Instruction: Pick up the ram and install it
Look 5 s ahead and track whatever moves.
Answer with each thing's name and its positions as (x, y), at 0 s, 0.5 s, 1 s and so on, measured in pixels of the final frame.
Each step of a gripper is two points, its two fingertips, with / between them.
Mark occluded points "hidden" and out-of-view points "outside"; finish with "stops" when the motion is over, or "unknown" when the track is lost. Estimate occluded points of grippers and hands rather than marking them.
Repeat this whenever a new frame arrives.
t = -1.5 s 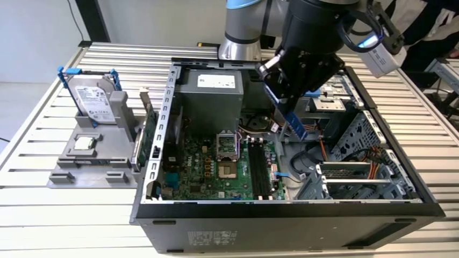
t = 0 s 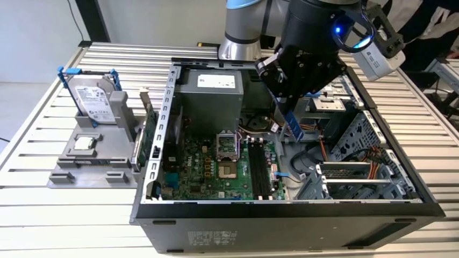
blue RAM stick: (285, 110) (288, 111) (290, 111) (293, 111) (295, 112) (295, 112) stops
gripper: (285, 110)/(285, 110) (286, 110)/(286, 110) (289, 110)/(289, 110) (292, 110)/(292, 110) (294, 110)/(294, 110) (294, 111)/(294, 111) (295, 112)/(295, 112) stops

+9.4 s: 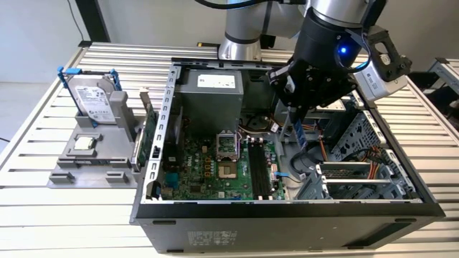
blue RAM stick: (297, 120) (297, 121) (297, 122) (296, 123) (296, 123) (296, 124) (296, 125) (296, 125) (294, 129) (291, 134) (289, 138)
gripper: (295, 119)/(295, 119) (295, 120)/(295, 120) (295, 120)/(295, 120) (295, 121)/(295, 121) (295, 121)/(295, 121) (294, 122)/(294, 122) (294, 123)/(294, 123) (294, 123)/(294, 123) (291, 126)/(291, 126) (290, 130)/(290, 130) (288, 133)/(288, 133)

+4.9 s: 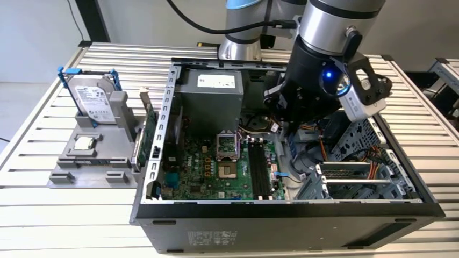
blue RAM stick: (290, 137) (288, 140) (286, 143) (284, 145) (283, 148) (280, 150) (276, 157) (273, 163) (271, 165) (270, 167) (269, 169)
gripper: (289, 132)/(289, 132) (287, 136)/(287, 136) (285, 139)/(285, 139) (284, 140)/(284, 140) (282, 143)/(282, 143) (280, 146)/(280, 146) (274, 155)/(274, 155) (272, 157)/(272, 157) (271, 160)/(271, 160) stops

